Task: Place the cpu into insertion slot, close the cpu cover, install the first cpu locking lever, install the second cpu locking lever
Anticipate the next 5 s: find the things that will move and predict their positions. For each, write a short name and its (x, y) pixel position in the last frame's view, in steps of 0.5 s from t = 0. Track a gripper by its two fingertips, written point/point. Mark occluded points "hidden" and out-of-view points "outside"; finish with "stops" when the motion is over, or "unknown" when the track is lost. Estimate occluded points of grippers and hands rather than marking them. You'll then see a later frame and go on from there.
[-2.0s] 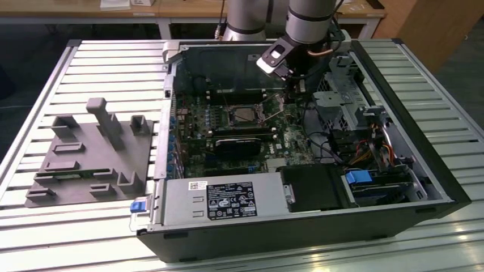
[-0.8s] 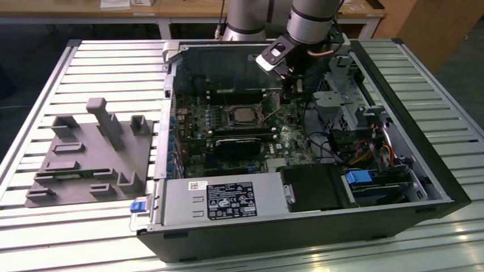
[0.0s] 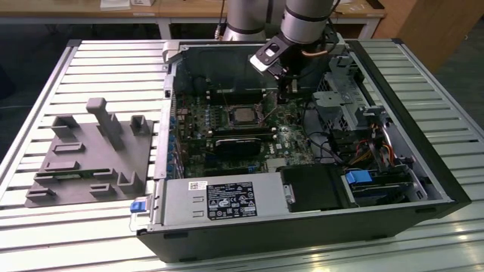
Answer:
metal cpu cover: (269, 104) (267, 104) (263, 103) (260, 103) (253, 105) (248, 110) (244, 115) stops
gripper: (279, 106)/(279, 106) (276, 106)/(276, 106) (272, 107)/(272, 106) (268, 107)/(268, 107) (265, 107)/(265, 107) (262, 107)/(262, 107) (261, 107)/(261, 107) (257, 108)/(257, 107) (254, 108)/(254, 108) (250, 108)/(250, 108) (249, 108)/(249, 108)

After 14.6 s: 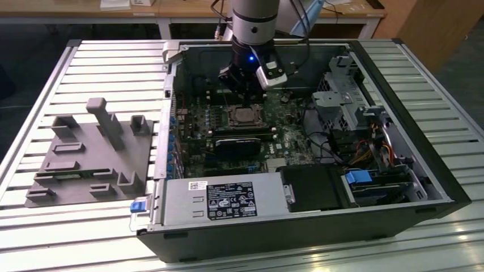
gripper: (247, 108)/(247, 108) (246, 108)/(246, 108) (246, 108)/(246, 108) (246, 108)/(246, 108) (245, 108)/(245, 108) (243, 108)/(243, 108) (241, 108)/(240, 108) (238, 109)/(238, 108) (236, 109)/(236, 109) (233, 109)/(233, 109) (230, 109)/(230, 109)

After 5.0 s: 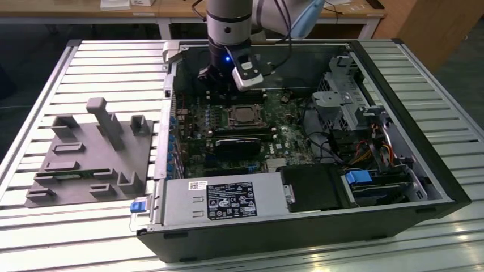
gripper: (230, 109)/(230, 109) (226, 109)/(226, 109) (222, 109)/(222, 109) (222, 109)/(221, 109) (222, 106)/(221, 106) (222, 103)/(221, 103) (221, 100)/(221, 100) (220, 99)/(219, 99) (218, 97)/(218, 97) (217, 94)/(217, 94) (217, 92)/(217, 92)

